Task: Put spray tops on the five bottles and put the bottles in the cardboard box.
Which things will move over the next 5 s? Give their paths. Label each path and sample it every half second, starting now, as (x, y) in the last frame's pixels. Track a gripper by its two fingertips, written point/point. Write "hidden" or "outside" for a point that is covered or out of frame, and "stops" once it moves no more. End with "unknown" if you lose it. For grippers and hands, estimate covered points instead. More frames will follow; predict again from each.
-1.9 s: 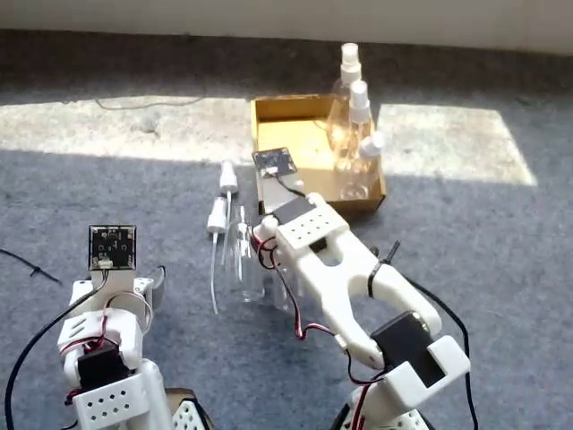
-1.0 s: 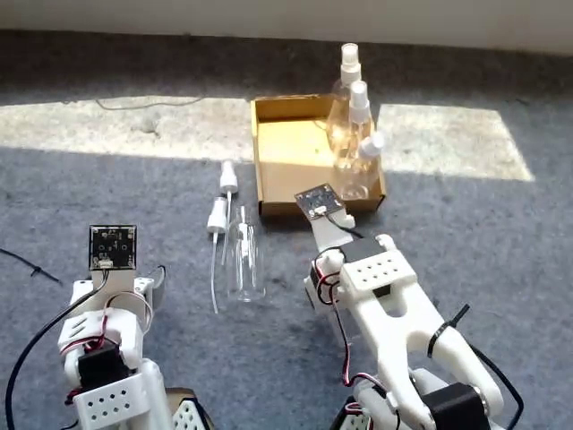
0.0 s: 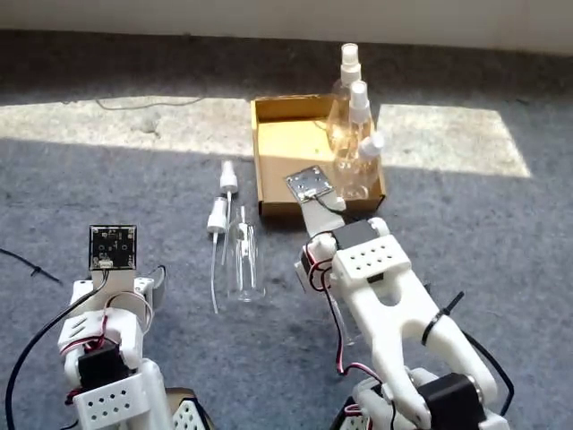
clear plastic bottle: (335, 303) (332, 303) (333, 306) (337, 306) hidden hidden hidden (342, 328) (341, 328) (329, 328) (286, 331)
white spray top with tube: (227, 204) (227, 204) (227, 204) (227, 204) (227, 204) (224, 204) (218, 204) (209, 203) (197, 202) stops
white spray top with tube: (216, 245) (216, 245) (216, 245) (216, 245) (216, 245) (212, 243) (205, 240) hidden (156, 228) stops
left gripper: (103, 266)/(163, 266) (103, 266)/(163, 266) (103, 266)/(163, 266) (99, 251)/(164, 253) (129, 200)/(195, 203) (164, 175)/(221, 180) (187, 180)/(229, 186) (193, 169)/(223, 174) (163, 126)/(197, 128) (129, 138)/(169, 139) (128, 155)/(166, 157)
right gripper: (310, 288)/(354, 271) (307, 291)/(349, 275) (309, 294)/(347, 279) (314, 287)/(350, 274) (318, 286)/(356, 274) (318, 293)/(356, 280) (314, 300)/(352, 284) (312, 304)/(350, 287) (313, 306)/(352, 288) (315, 317)/(358, 297) (306, 330)/(353, 303)

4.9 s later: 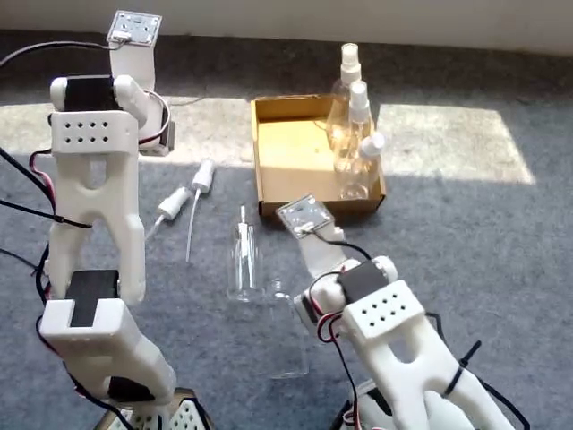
left gripper: (128, 155)/(167, 158) (128, 154)/(166, 156) (128, 153)/(166, 155) (128, 152)/(166, 155) (127, 152)/(164, 155) (119, 153)/(157, 154) (114, 153)/(150, 154) (114, 153)/(150, 154) (114, 153)/(150, 154) (115, 157)/(152, 158) (122, 161)/(158, 164)
right gripper: (311, 331)/(357, 302) (286, 329)/(337, 307) (262, 326)/(317, 312) (265, 324)/(312, 314) (290, 317)/(329, 310) (377, 291)/(417, 286) (445, 273)/(486, 270) (442, 275)/(483, 278) (443, 276)/(482, 281) (440, 274)/(478, 280) (437, 242)/(477, 246)

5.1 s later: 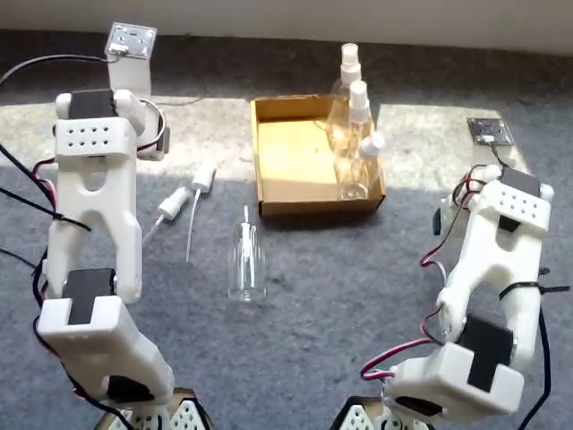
clear plastic bottle: hidden hidden hidden (388, 277) (359, 272) (331, 266) (313, 263) stops
white spray top with tube: (197, 202) (193, 198) (189, 194) (193, 189) (227, 177) (260, 166) (287, 159) (305, 185) (310, 222) (310, 234) (310, 238)
left gripper: (124, 161)/(159, 165) (146, 164)/(176, 168) (169, 167)/(193, 171) (193, 165)/(214, 170) (222, 142)/(247, 148) (252, 119)/(281, 127) (278, 106)/(310, 115) (300, 138)/(328, 146) (302, 183)/(327, 192) (296, 194)/(330, 212) (283, 173)/(322, 190)
right gripper: (437, 234)/(477, 237) (413, 250)/(454, 247) (388, 266)/(430, 257) (363, 277)/(404, 262) (332, 267)/(371, 250) (302, 257)/(337, 238) (284, 252)/(317, 230) (284, 252)/(317, 230) (284, 252)/(317, 230) (287, 250)/(320, 229) (288, 249)/(321, 228)

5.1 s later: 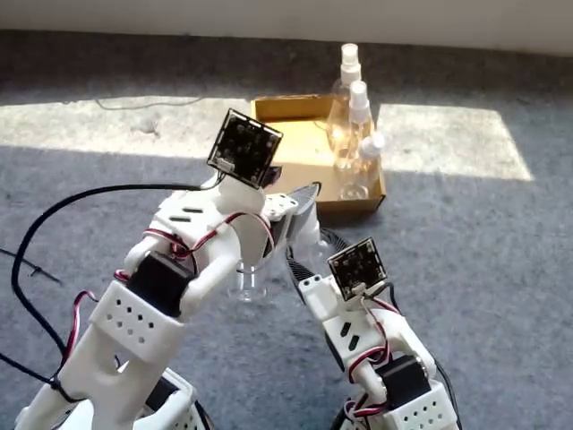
clear plastic bottle: (314, 264) (314, 265) (326, 250) (317, 197) (321, 166) (297, 106) (284, 97) (277, 106) (278, 119) (281, 121) (284, 122)
white spray top with tube: (310, 239) (311, 241) (326, 229) (324, 163) (329, 126) (302, 70) (287, 61) (280, 72) (280, 85) (284, 88) (288, 90)
left gripper: (280, 168)/(320, 184) (273, 179)/(311, 195) (229, 155)/(275, 171) (249, 202)/(293, 226) (269, 225)/(310, 252) (145, 175)/(207, 180) (145, 174)/(207, 178) (146, 175)/(208, 180) stops
right gripper: (288, 249)/(321, 228) (289, 251)/(321, 231) (300, 224)/(340, 209) (294, 162)/(337, 152) (298, 126)/(343, 120) (278, 75)/(315, 70) (265, 64)/(303, 59) (259, 72)/(297, 67) (262, 85)/(299, 79) (264, 88)/(303, 81) (266, 90)/(307, 83)

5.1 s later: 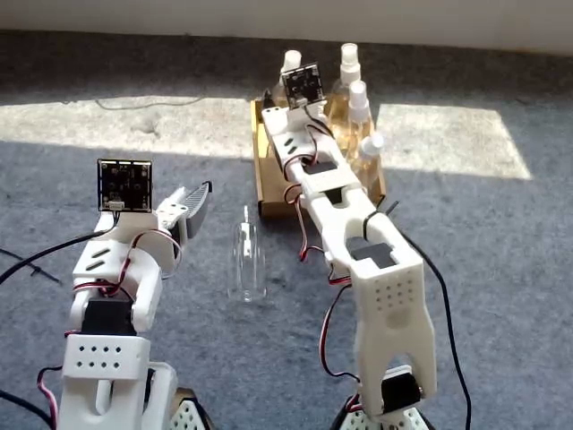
left gripper: (149, 176)/(210, 183) (149, 176)/(210, 183) (149, 176)/(210, 183) (139, 175)/(201, 180) (93, 169)/(157, 164) (17, 213)/(48, 190) (0, 230)/(30, 204) (0, 238)/(38, 213) (35, 219)/(86, 209) (79, 193)/(144, 201) (145, 190)/(199, 213)
right gripper: (267, 90)/(308, 83) (265, 91)/(312, 84) (264, 83)/(315, 76) (253, 77)/(306, 67) (194, 135)/(249, 105) (205, 234)/(256, 207) (216, 255)/(261, 233) (222, 253)/(261, 235) (269, 273)/(305, 254) (326, 297)/(362, 276) (328, 318)/(362, 294)

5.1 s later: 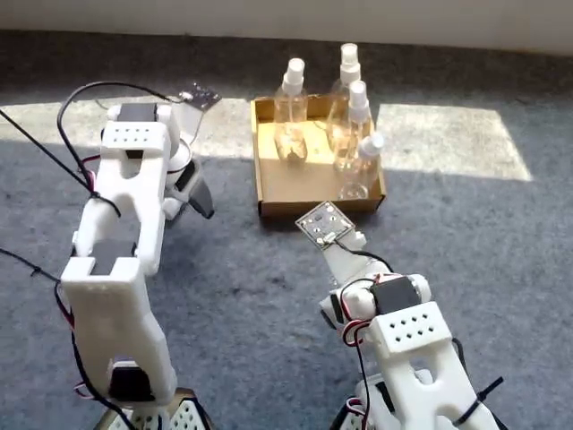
clear plastic bottle: hidden hidden (336, 314) hidden (294, 265) (291, 260) (292, 255) (292, 250) (293, 243) (293, 233) (293, 226)
white spray top with tube: (156, 228) (151, 225) (145, 220) hidden (230, 177) (268, 174) (277, 183) (286, 192) (289, 196) stops
left gripper: (158, 189)/(210, 216) (159, 200)/(184, 220) (142, 185)/(163, 198) (154, 157)/(187, 168) (224, 136)/(263, 146) (263, 133)/(300, 145) (270, 143)/(306, 155) (278, 153)/(313, 164) (273, 149)/(313, 163) (258, 136)/(310, 155) (247, 126)/(307, 148)
right gripper: (329, 322)/(362, 297) (321, 324)/(353, 298) (292, 310)/(324, 282) (266, 279)/(298, 250) (264, 271)/(296, 240) (261, 266)/(296, 234) (261, 262)/(298, 228) (261, 259)/(301, 223) (263, 248)/(304, 213) (265, 232)/(307, 200) (267, 219)/(309, 190)

